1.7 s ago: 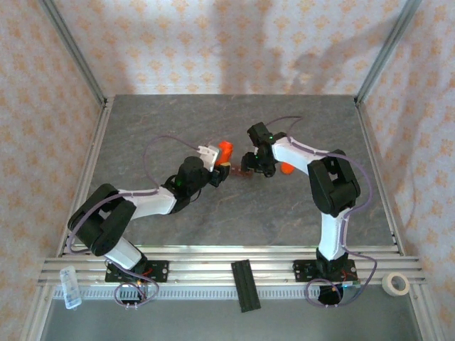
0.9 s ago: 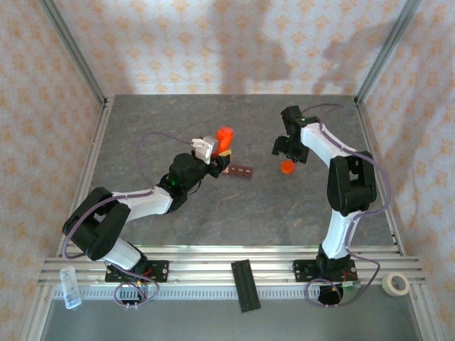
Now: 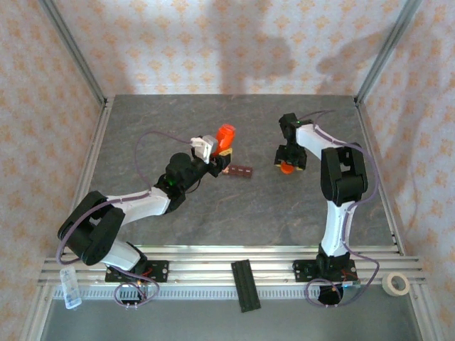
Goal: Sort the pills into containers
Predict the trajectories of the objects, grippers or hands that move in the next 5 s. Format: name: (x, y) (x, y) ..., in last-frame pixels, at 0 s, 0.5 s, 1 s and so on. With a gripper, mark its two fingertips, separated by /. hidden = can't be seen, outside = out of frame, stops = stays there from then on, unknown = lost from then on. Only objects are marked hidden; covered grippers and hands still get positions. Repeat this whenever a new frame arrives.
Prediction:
orange pill bottle: (223, 139) (223, 140) (228, 143) (234, 151) (239, 154) (241, 154) (242, 155) (243, 157) (243, 158) (242, 157) (243, 154)
orange bottle cap: (287, 167) (288, 168) (281, 145) (270, 132) (263, 137) (256, 144) (252, 147) (252, 151) (251, 151) (250, 151) (251, 147)
robot's left gripper: (220, 141)/(230, 149) (220, 142)/(230, 149) (225, 144)/(235, 151) (230, 150)/(239, 159) (234, 153)/(242, 162) stops
robot's right gripper: (281, 165)/(297, 168) (284, 168)/(294, 169) (277, 144)/(287, 147) (265, 129)/(274, 132) (258, 136)/(266, 138) (252, 142)/(259, 143) (248, 146)/(255, 148) (248, 151)/(256, 152) (247, 152)/(254, 153) (245, 151)/(253, 153) (243, 148)/(252, 152)

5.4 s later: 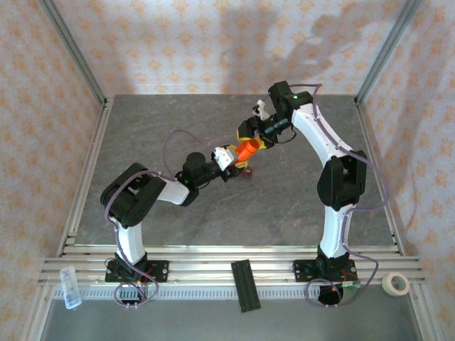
orange pill bottle: (245, 151) (244, 145) (244, 138) (246, 132) (247, 133) (246, 133) (245, 134) (245, 137) (244, 137) (241, 131) (244, 132)
orange bottle cap: (252, 145) (251, 137) (250, 128) (251, 122) (252, 122) (251, 124) (250, 124) (251, 127) (251, 127) (247, 121) (250, 123)
robot's left gripper: (240, 150)/(247, 161) (240, 149)/(247, 160) (242, 140)/(250, 149) (245, 135)/(252, 143) (247, 136)/(253, 143) (248, 136)/(253, 144) (246, 137)/(252, 145) (241, 142)/(250, 150) (242, 136)/(250, 145) (242, 134)/(247, 142) (246, 137)/(249, 145)
robot's right gripper: (238, 140)/(250, 146) (238, 120)/(253, 129) (263, 113)/(277, 122) (261, 107)/(274, 112) (246, 115)/(259, 117) (246, 118)/(254, 120) (246, 119)/(254, 121) (246, 125)/(254, 129) (245, 113)/(261, 120) (254, 106)/(267, 105) (245, 122)/(258, 119)

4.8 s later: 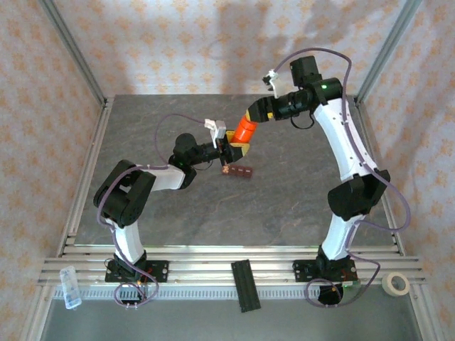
robot's right gripper: (248, 117)/(261, 115) (247, 123)/(257, 120) (247, 123)/(256, 121) (246, 126)/(255, 126) (243, 123)/(256, 126) (245, 113)/(263, 115) (249, 122)/(263, 122) (248, 125)/(260, 125) (248, 126)/(255, 127) (245, 128)/(254, 131) (244, 125)/(252, 129)

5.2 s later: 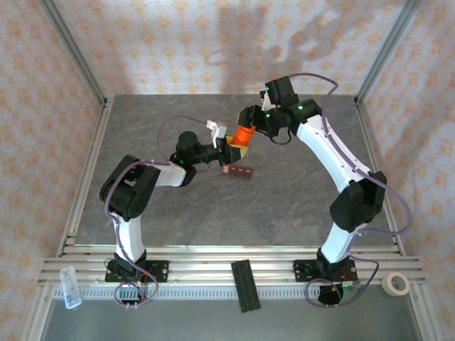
orange pill bottle: (242, 136) (247, 137) (246, 141) (246, 141) (245, 143) (245, 144) (246, 143) (246, 143) (247, 144) (246, 145) (245, 148)
orange bottle cap: (247, 126) (252, 127) (252, 131) (252, 132) (251, 134) (251, 135) (252, 134) (253, 134) (253, 135) (253, 136) (252, 139)
robot's left gripper: (244, 142)/(247, 148) (247, 142)/(250, 149) (248, 144)/(250, 152) (248, 144)/(250, 153) (246, 147)/(249, 154) (246, 149)/(249, 156) (247, 148)/(250, 155) (247, 148)/(250, 156) (248, 149)/(250, 156) (248, 149)/(250, 157) (246, 153)/(250, 160)
robot's right gripper: (241, 123)/(254, 128) (250, 120)/(268, 120) (248, 129)/(262, 126) (248, 131)/(256, 130) (246, 132)/(256, 133) (246, 131)/(257, 134) (249, 112)/(266, 113) (248, 130)/(261, 129) (248, 133)/(259, 131) (249, 135)/(256, 134) (249, 138)/(256, 139)

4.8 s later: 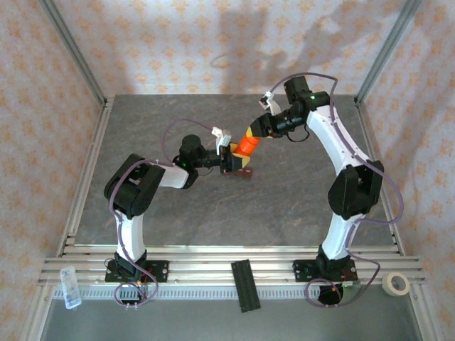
robot's right gripper: (249, 136)/(256, 136) (248, 142)/(256, 144) (245, 126)/(261, 132) (253, 122)/(267, 121) (249, 127)/(261, 125) (248, 128)/(258, 127) (247, 131)/(254, 130) (243, 139)/(252, 142) (242, 137)/(251, 141) (248, 108)/(265, 116) (250, 124)/(263, 123)

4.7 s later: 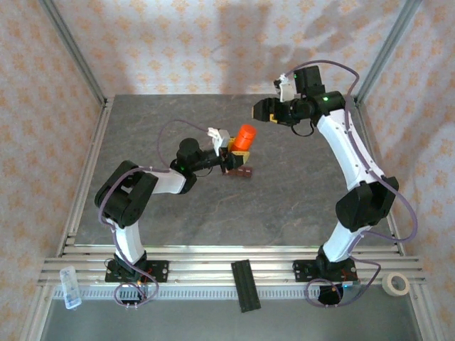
robot's right gripper: (253, 115)/(269, 118) (248, 128)/(260, 126) (246, 130)/(254, 129) (244, 132)/(252, 134) (241, 134)/(255, 139) (249, 117)/(267, 122) (249, 125)/(262, 121) (247, 129)/(259, 126) (248, 130)/(254, 128) (245, 136)/(253, 138) (244, 131)/(255, 135)

